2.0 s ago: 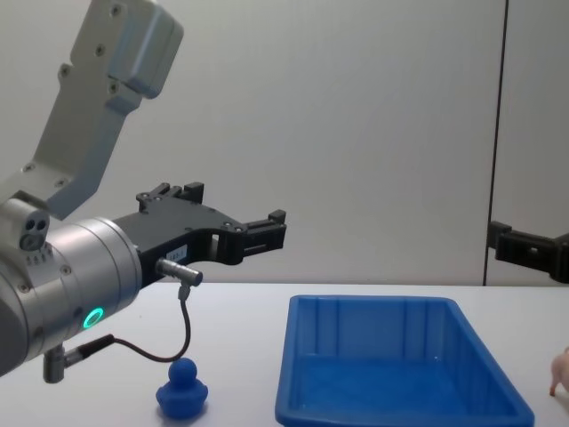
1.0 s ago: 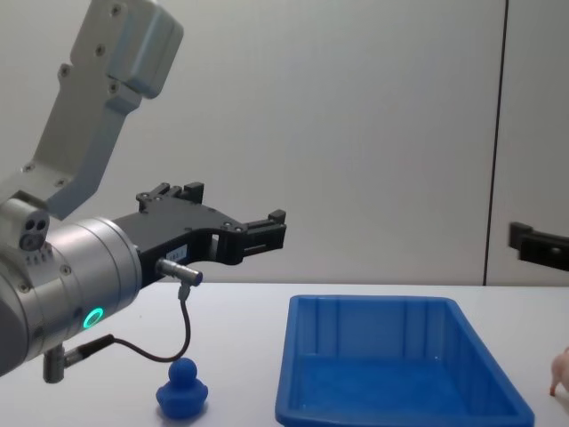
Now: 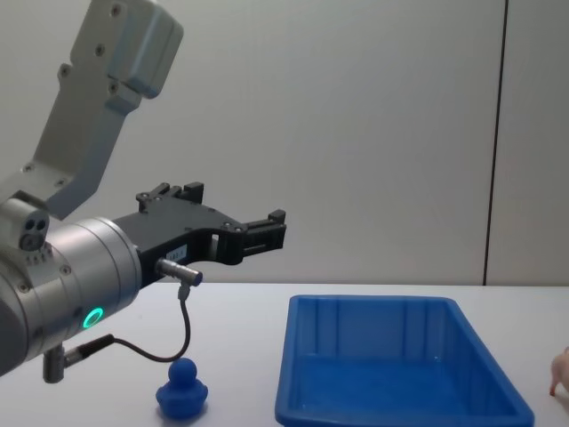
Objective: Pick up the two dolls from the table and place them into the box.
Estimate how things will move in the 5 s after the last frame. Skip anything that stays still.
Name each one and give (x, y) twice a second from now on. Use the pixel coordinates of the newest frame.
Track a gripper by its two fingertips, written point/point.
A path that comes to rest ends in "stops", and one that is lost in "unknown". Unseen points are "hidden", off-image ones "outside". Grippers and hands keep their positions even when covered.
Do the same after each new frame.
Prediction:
brown toy lion: hidden hidden hidden hidden hidden hidden (505, 237) (411, 347) (376, 391) (379, 392) (381, 393)
right gripper: outside outside outside outside outside outside (496, 239)/(517, 228) (440, 269)/(484, 247) (448, 298)/(497, 272) (498, 325)/(542, 299) (541, 366)/(567, 338)

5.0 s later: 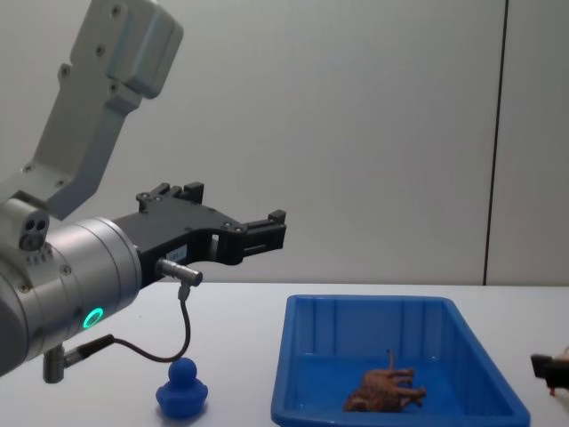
brown toy lion: (381, 393) (381, 393) (381, 393) (381, 393) (381, 393) (381, 393) (378, 393) (361, 389) stops
pink toy pig: (565, 374) (565, 374) (565, 374) (564, 371) (557, 328) (521, 263) (447, 253) (435, 368) (433, 391) stops
left gripper: (196, 191)/(278, 220) (196, 191)/(278, 220) (196, 191)/(278, 220) (196, 191)/(278, 220) (196, 191)/(278, 220) (196, 191)/(278, 220) (196, 191)/(278, 220) (196, 191)/(278, 220) (196, 191)/(278, 220) (192, 193)/(274, 223) (178, 222)/(257, 253)
right gripper: (541, 366)/(567, 338) (558, 393)/(567, 363) (559, 405)/(567, 374) (567, 394)/(567, 376) (560, 346)/(566, 330) (516, 277)/(538, 263) (438, 251)/(467, 234) (398, 266)/(450, 236) (445, 275)/(504, 244) (495, 282)/(553, 254) (513, 286)/(567, 258)

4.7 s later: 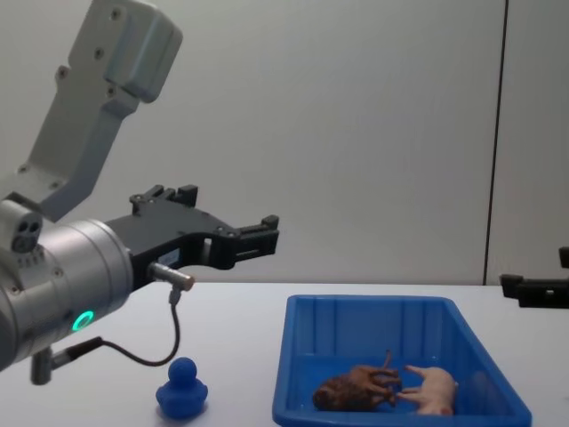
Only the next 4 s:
blue rubber duck: (182, 391) (182, 391) (182, 391) (182, 391) (182, 391) (185, 384) (188, 375) (229, 293) (321, 222)
left gripper: (189, 194)/(271, 225) (171, 240)/(248, 271) (152, 286)/(225, 317) (147, 323)/(216, 353) (151, 355)/(215, 382) (162, 365)/(215, 386) (175, 369)/(214, 384) (214, 289)/(253, 303) (306, 216)/(351, 233)
right gripper: (509, 286)/(567, 257) (516, 287)/(567, 258) (522, 288)/(567, 259) stops

